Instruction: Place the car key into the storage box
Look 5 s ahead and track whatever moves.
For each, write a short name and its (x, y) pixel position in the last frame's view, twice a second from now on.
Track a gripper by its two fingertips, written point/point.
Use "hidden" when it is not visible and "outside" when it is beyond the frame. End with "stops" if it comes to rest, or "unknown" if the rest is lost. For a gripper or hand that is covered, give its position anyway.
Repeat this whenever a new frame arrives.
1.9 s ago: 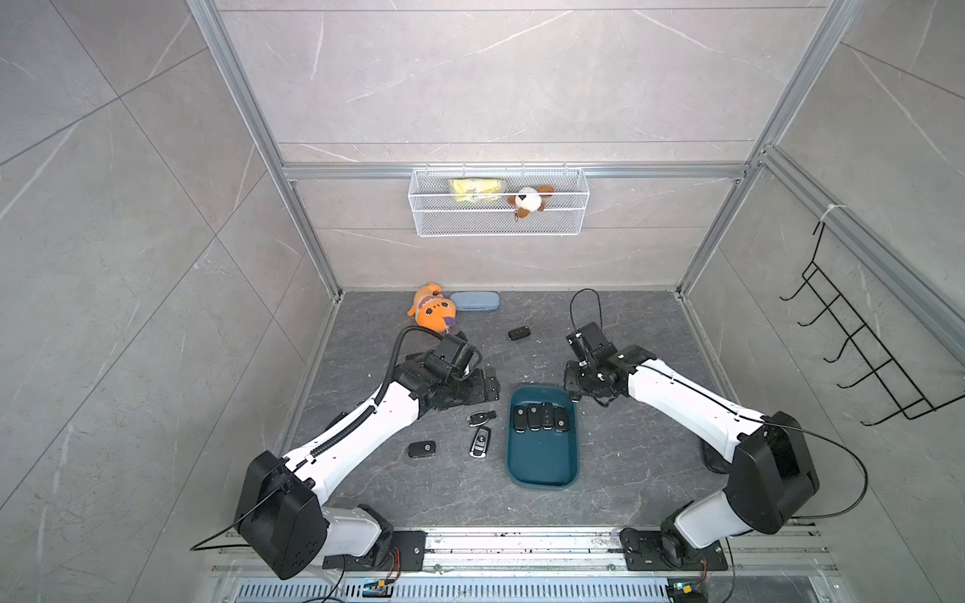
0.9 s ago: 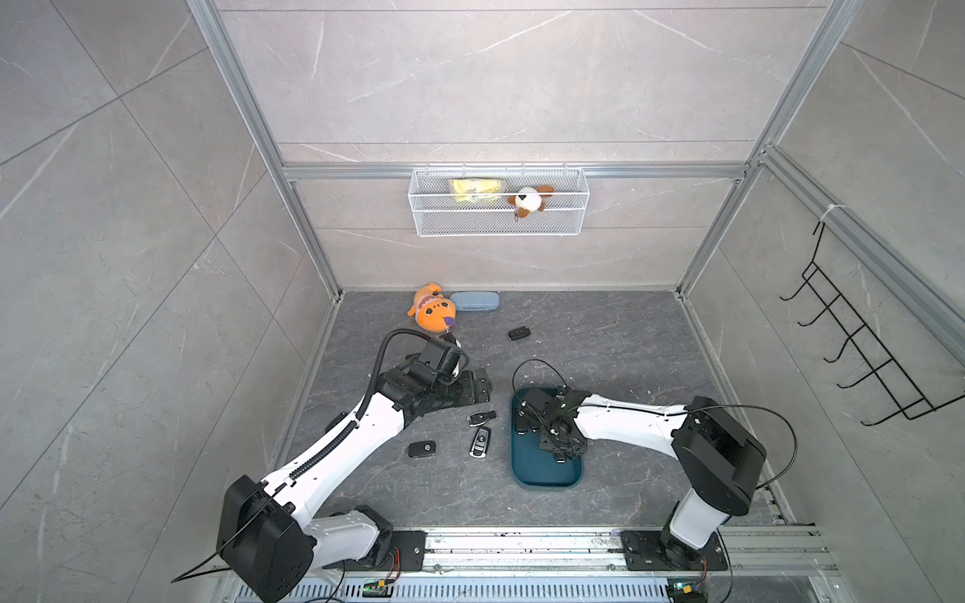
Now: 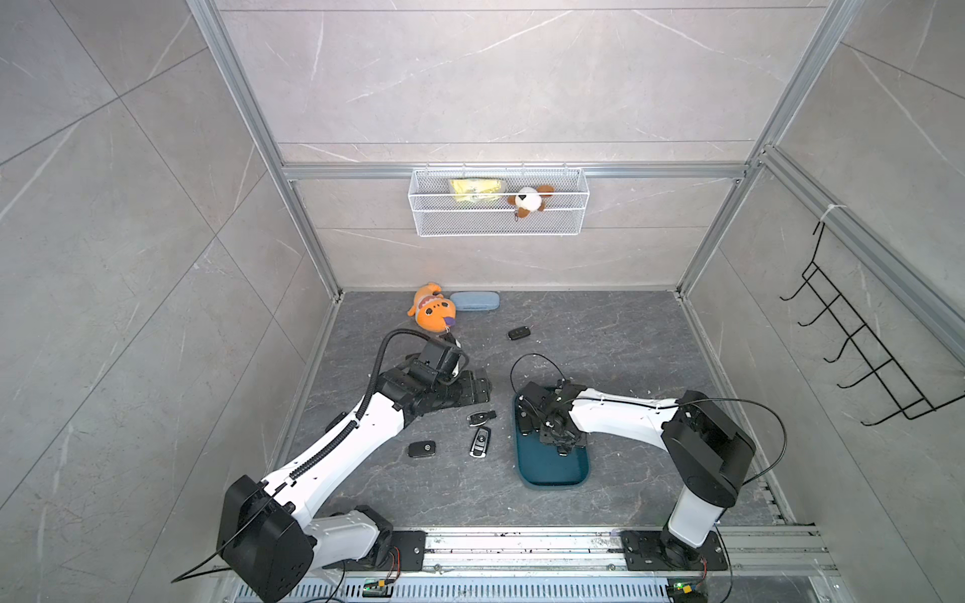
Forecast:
robot's left gripper: (455, 394)/(491, 387) (455, 394)/(491, 387) (455, 394)/(491, 387) (449, 393)/(486, 384) (430, 371)/(465, 360) (408, 353)/(439, 338) (412, 353)/(439, 339) (415, 360)/(439, 347) (412, 366)/(436, 359) (418, 362)/(429, 360) (422, 371)/(433, 368)
robot's right gripper: (554, 434)/(575, 436) (560, 435)/(577, 436) (563, 433)/(579, 433) (544, 419)/(570, 420) (523, 397)/(562, 399) (515, 386)/(553, 386) (521, 386)/(559, 387) (520, 389)/(559, 389) stops

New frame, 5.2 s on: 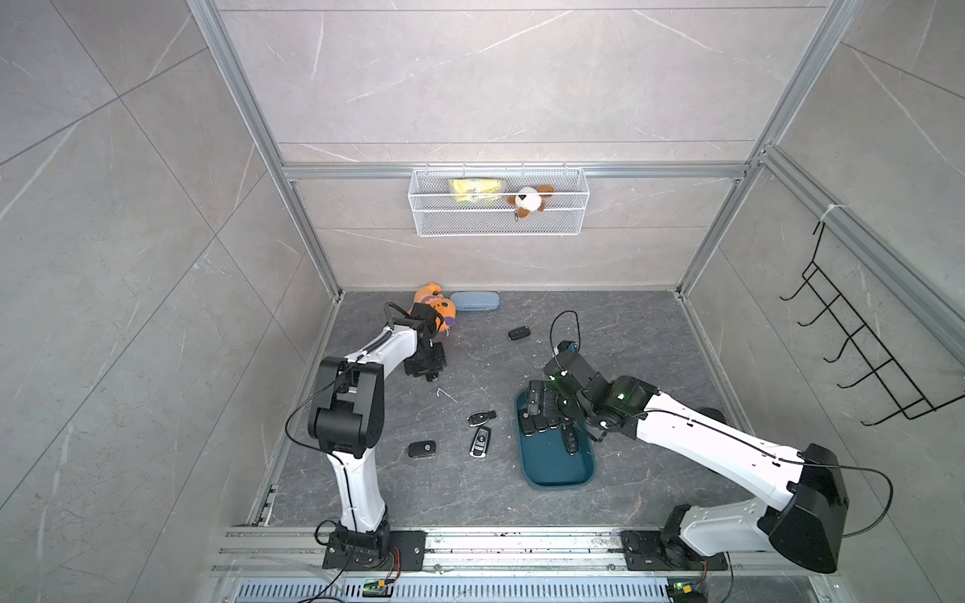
black car key: (431, 372) (448, 377) hidden hidden hidden hidden hidden (558, 442) stops
robot's left gripper: (428, 372)/(440, 369) (459, 382)/(472, 379) (506, 407)/(520, 404) (541, 428)/(555, 426) (545, 438)/(559, 436) (553, 437)/(566, 435) (555, 437)/(569, 436) (555, 437)/(567, 435) (551, 437)/(566, 435) (549, 437)/(568, 435) (546, 430)/(570, 427)
robot's right gripper: (527, 395)/(566, 397) (541, 398)/(580, 400) (567, 420)/(603, 422) (583, 439)/(618, 441) (589, 446)/(625, 448) stops

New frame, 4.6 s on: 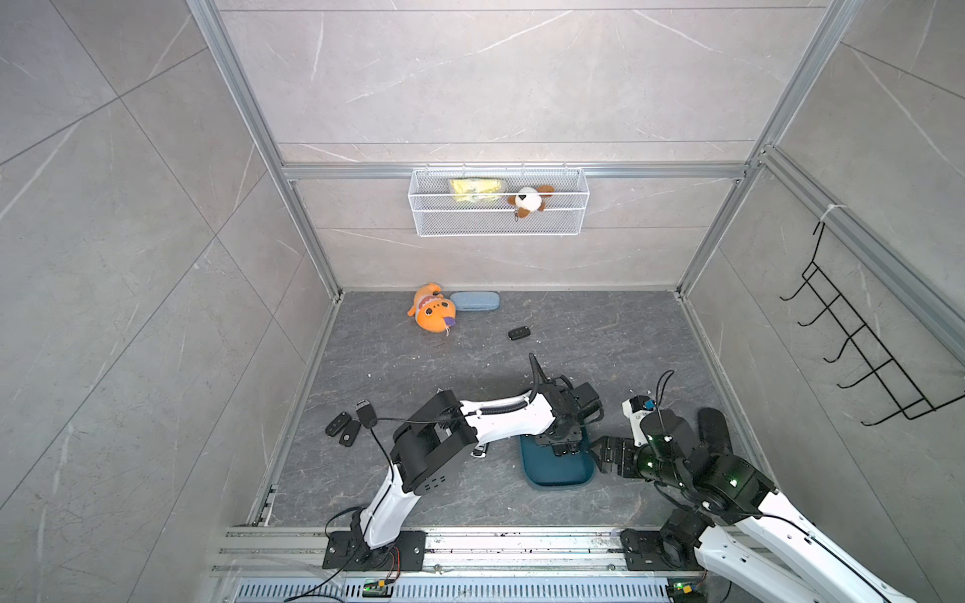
robot's left gripper: (549, 437)/(568, 435) (544, 423)/(570, 420) (494, 387)/(533, 379) (461, 377)/(496, 371) (443, 415)/(477, 412) (418, 439)/(448, 424) (410, 465)/(429, 442) (413, 462)/(430, 439) (418, 456)/(426, 444) (433, 439)/(442, 428) (488, 422)/(500, 415)
robot's right gripper: (588, 448)/(624, 451) (586, 441)/(623, 444) (563, 404)/(601, 409) (544, 384)/(579, 391) (527, 390)/(561, 395) (505, 406)/(539, 407) (500, 407)/(533, 407) (494, 410)/(527, 409) (494, 410)/(526, 409) (507, 413)/(540, 412) (546, 424)/(580, 422)

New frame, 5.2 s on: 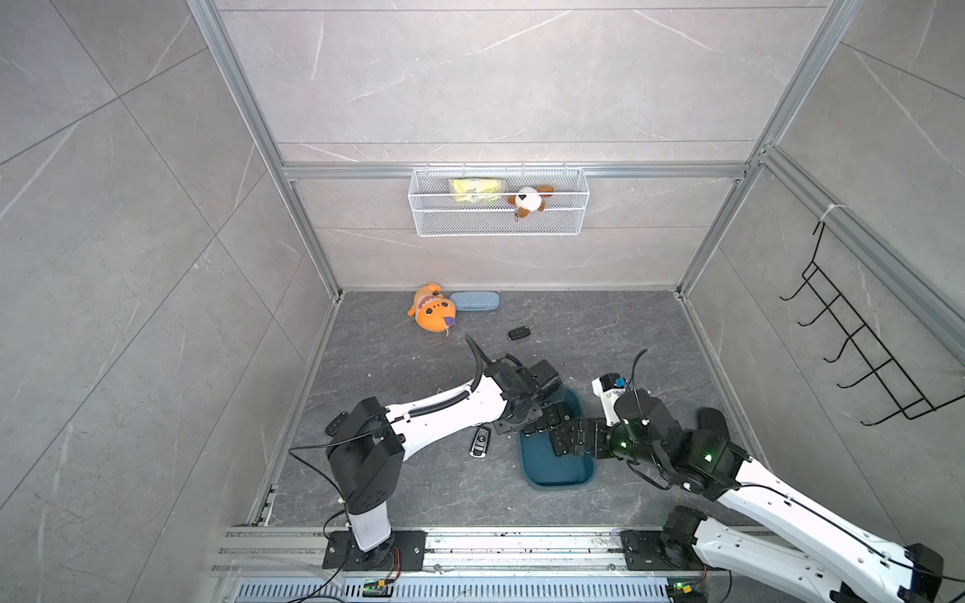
robot's left gripper: (509, 420)/(521, 415) (529, 435)/(542, 433) (538, 442)/(551, 440) (537, 444)/(554, 442) (538, 443)/(554, 442) (537, 443)/(555, 441) (543, 451)/(557, 449) (542, 449)/(558, 447) (525, 425)/(554, 419) (453, 411)/(490, 395) (393, 411)/(427, 387)
robot's right gripper: (559, 429)/(593, 428) (585, 446)/(620, 447) (591, 448)/(626, 451) (591, 449)/(626, 452) (589, 450)/(625, 453) (587, 449)/(623, 452) (586, 451)/(623, 454) (585, 452)/(622, 455) (564, 437)/(599, 435) (518, 415)/(550, 409) (489, 400)/(519, 395)

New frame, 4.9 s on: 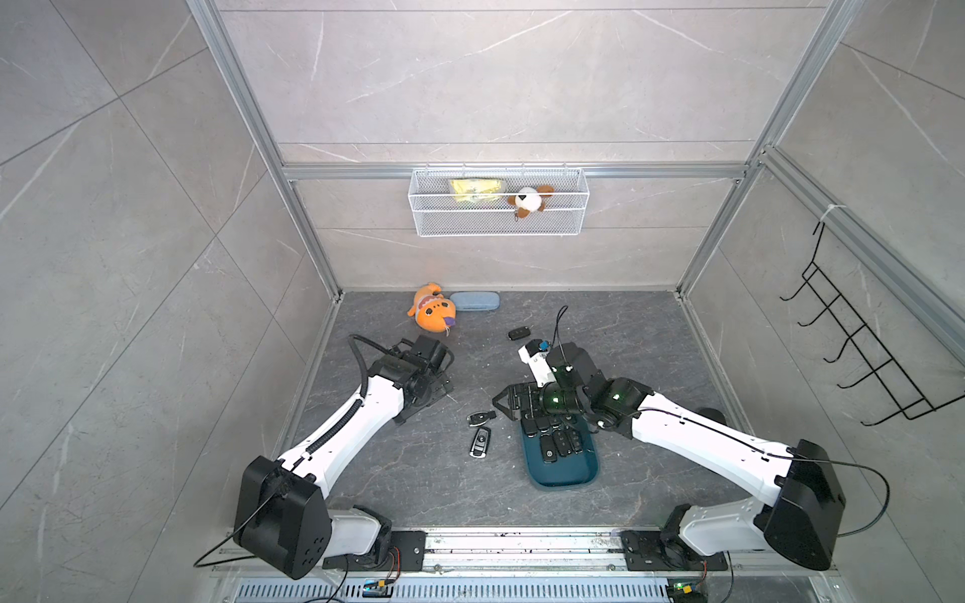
black car key with logo: hidden (350, 433) (350, 433) (350, 433) (350, 433) (350, 433) (360, 436) (364, 439) stops
robot's left gripper: (404, 410)/(438, 387) (366, 414)/(398, 387) (358, 416)/(388, 389) (338, 425)/(366, 395) (325, 431)/(350, 400) (330, 425)/(350, 396) (356, 427)/(376, 400) (380, 433)/(402, 407) (360, 439)/(384, 412) (351, 450)/(375, 424) (362, 445)/(375, 431)
robot's right gripper: (493, 402)/(524, 397) (473, 392)/(504, 388) (467, 390)/(496, 386) (464, 387)/(493, 381) (464, 388)/(494, 381) (465, 390)/(495, 384) (466, 392)/(496, 386) (471, 399)/(501, 393) stops

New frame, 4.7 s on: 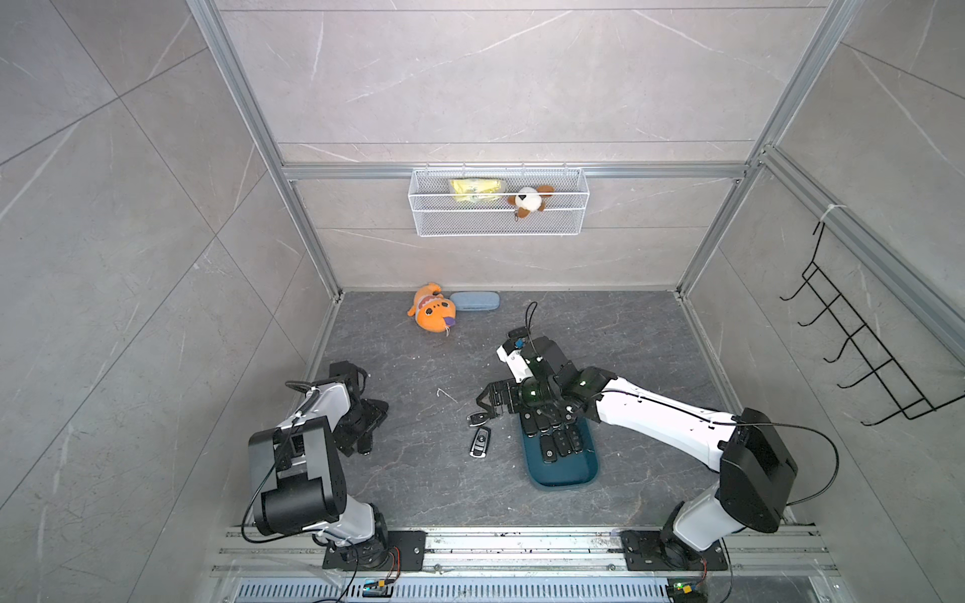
black car key with logo: (365, 440) (372, 437) (380, 434) (419, 434) (475, 433) (529, 442) (538, 447) stops
robot's left gripper: (354, 451)/(377, 426) (364, 443)/(374, 433) (376, 438)/(386, 428) (415, 435)/(426, 425) (472, 430)/(484, 423) (523, 437)/(536, 432) (532, 443)/(545, 440) (531, 444)/(544, 442) (526, 444)/(543, 442) (526, 442)/(544, 440) (496, 411)/(536, 403)
robot's right gripper: (477, 402)/(507, 395) (477, 402)/(507, 395) (480, 404)/(508, 395) (496, 412)/(521, 401) (542, 425)/(572, 414) (579, 446)/(611, 437) (590, 451)/(624, 444) (591, 453)/(625, 446) (591, 454)/(624, 447) (589, 454)/(623, 447) (567, 445)/(601, 438)

